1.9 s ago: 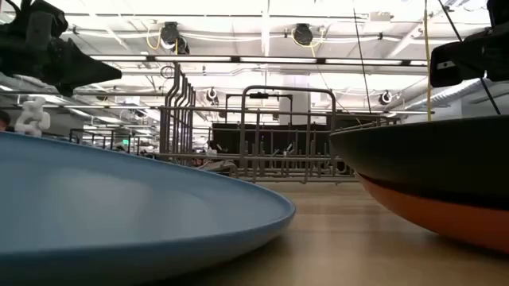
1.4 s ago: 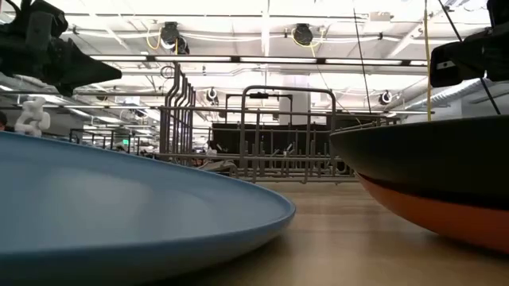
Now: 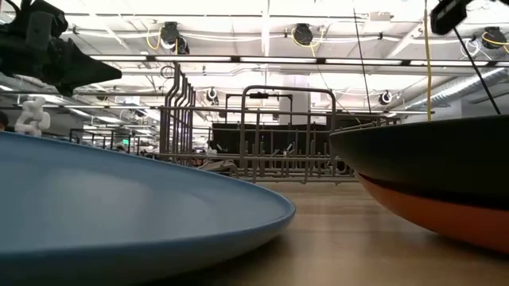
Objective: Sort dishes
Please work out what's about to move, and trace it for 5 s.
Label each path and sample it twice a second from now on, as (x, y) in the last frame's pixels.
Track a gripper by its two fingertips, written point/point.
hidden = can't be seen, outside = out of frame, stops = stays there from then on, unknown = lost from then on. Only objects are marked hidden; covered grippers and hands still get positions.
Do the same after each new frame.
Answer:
blue plate: (111, 208) (111, 208) (111, 208) (111, 208) (111, 208) (111, 208) (111, 208) (108, 205) (103, 199) (101, 196) (110, 203)
robot's left gripper: (121, 74)/(121, 74) (121, 74)/(121, 74) (120, 33)/(120, 33) outside outside outside (96, 3)/outside (103, 9)/outside (104, 10)/outside stops
robot's right gripper: outside outside outside outside (140, 17)/(154, 45) (177, 148)/(197, 160) (186, 164)/(207, 168) (181, 174)/(202, 178) (165, 192)/(188, 194) (174, 188)/(176, 188) (179, 186)/(179, 186)

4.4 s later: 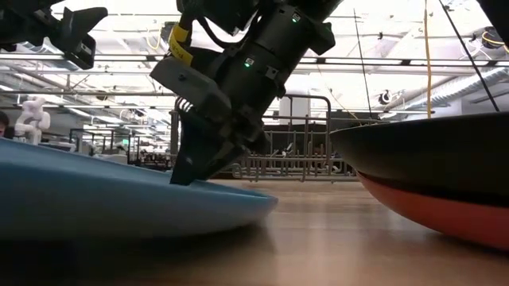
blue plate: (99, 195) (108, 202) (118, 208) (126, 203) (134, 195) (137, 193) stops
robot's left gripper: (105, 11)/outside (105, 12)/outside (108, 17)/outside (115, 38)/(100, 21) (113, 56)/(98, 38) (105, 74)/(90, 55) (101, 89)/(87, 68) (97, 120)/(89, 99) (100, 137)/(98, 117) (56, 171)/(50, 148) (66, 183)/(62, 152)
robot's right gripper: (172, 190)/(179, 190) (179, 187)/(179, 187) (183, 172)/(183, 172) (189, 157)/(190, 157) (194, 137)/(194, 137) (180, 143)/(180, 143) (161, 151)/(180, 152) (169, 161)/(191, 160) (177, 166)/(199, 164) (167, 157)/(190, 157) (165, 156)/(188, 156)

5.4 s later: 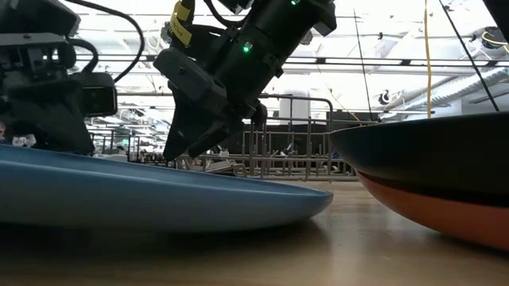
blue plate: (139, 193) (155, 200) (169, 200) (160, 148) (177, 123) (198, 100) (226, 67) (268, 19) (285, 30) (297, 55) (308, 61)
black shallow bowl: (453, 160) (455, 159) (463, 152) (474, 144) (472, 147) stops
orange bowl: (461, 207) (464, 205) (474, 199) (476, 194) (472, 203) stops
robot's left gripper: (93, 185)/(88, 157) (116, 185)/(113, 177) (144, 132)/(143, 130) (162, 91)/(162, 90) (164, 70)/(164, 69) (175, 39)/(175, 39) (181, 3)/outside outside outside outside outside
robot's right gripper: (166, 156)/(189, 155) (164, 156)/(188, 155) (163, 92)/(185, 92) (172, 52)/(193, 56) (193, 41)/(213, 44) (210, 39)/(225, 46) outside outside outside outside (311, 20)/(312, 20)

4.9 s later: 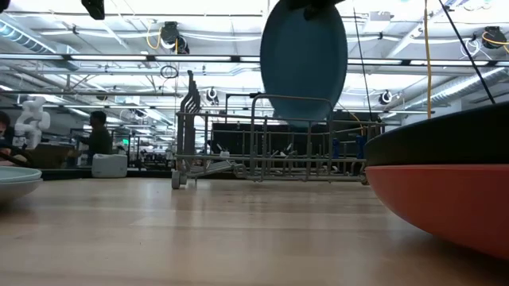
blue plate: (304, 59) (325, 72) (339, 83) (342, 90) (345, 98) (346, 102) (345, 105) stops
robot's right gripper: (306, 19)/(307, 19) (335, 43)/(335, 43) (341, 48)/(342, 48) (345, 48)/(346, 48) (343, 59)/(344, 59) (341, 68)/(343, 67) (334, 69)/(350, 64) (323, 44)/(340, 39) outside outside (98, 10)/(126, 30)

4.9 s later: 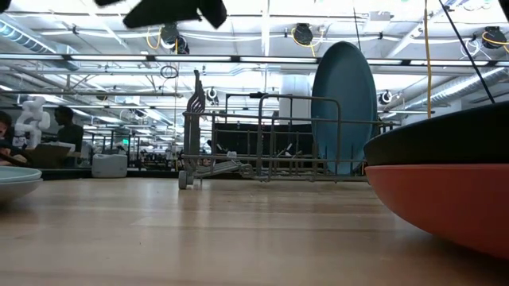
pale green plate: (6, 175) (6, 175) (7, 176) (9, 179) (17, 180) (29, 180) (35, 178) (38, 176) (38, 176) (39, 176) (43, 175)
light gray plate: (6, 189) (6, 189) (7, 190) (9, 190) (16, 193) (28, 196) (33, 196) (37, 195) stops
robot's left gripper: outside (86, 54)/(52, 20) (25, 155)/outside (33, 182)/outside (54, 199)/(3, 208) (68, 182)/(67, 182) (95, 147)/(95, 147) outside outside outside outside
robot's right gripper: (98, 5)/(126, 26) (120, 8)/(141, 25) (119, 2)/(140, 20) (119, 2)/(140, 20) (120, 3)/(141, 20) (121, 3)/(141, 20) (120, 3)/(141, 20) (132, 15)/(149, 29) (157, 6)/(169, 22) outside/(172, 9) outside/(171, 7)

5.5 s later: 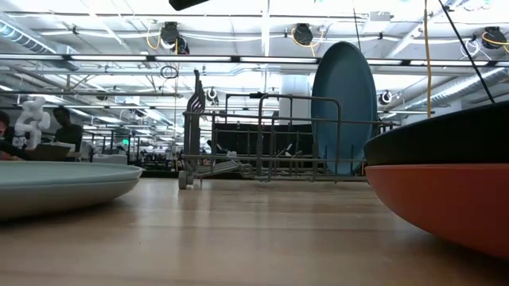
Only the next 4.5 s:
gray wire dish rack: (289, 145) (289, 145) (289, 145) (291, 145) (295, 145) (297, 145) (297, 145) (300, 146) stops
pale green plate: (46, 175) (68, 172) (76, 172) (82, 164) (84, 158) (86, 153) (85, 151) (87, 147) (87, 130) (84, 94)
light gray plate: (44, 196) (64, 192) (72, 191) (76, 190) (76, 190) (76, 190) (76, 189) (75, 183) stops
robot's left gripper: outside outside (6, 211)/outside outside outside outside outside outside (17, 88)/outside outside
robot's right gripper: outside/(171, 7) outside/(164, 0) outside/(155, 21) outside/(153, 20) outside/(152, 19) (99, 15)/(122, 36) (106, 156)/(121, 138) (120, 162)/(125, 154) (107, 110)/(107, 110) (76, 29)/(77, 29)

